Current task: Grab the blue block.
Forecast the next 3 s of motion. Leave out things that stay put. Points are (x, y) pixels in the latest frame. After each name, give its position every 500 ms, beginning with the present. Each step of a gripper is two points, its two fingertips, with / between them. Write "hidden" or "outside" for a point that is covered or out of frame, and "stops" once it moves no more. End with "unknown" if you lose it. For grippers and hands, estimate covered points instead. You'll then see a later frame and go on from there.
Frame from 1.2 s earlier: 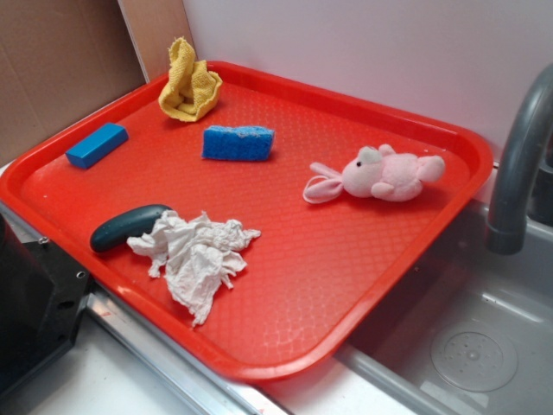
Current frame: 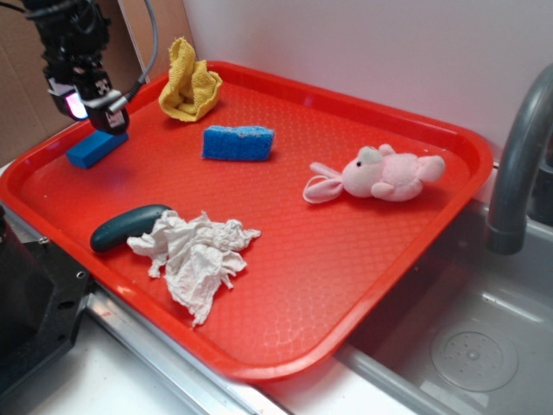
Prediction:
blue rectangular block: (97, 145) (100, 150) (101, 163) (100, 175) hidden hidden hidden
black robot gripper: (78, 118)/(116, 132) (99, 136)/(135, 155) (112, 159)/(142, 182) (114, 169)/(140, 191) outside outside outside

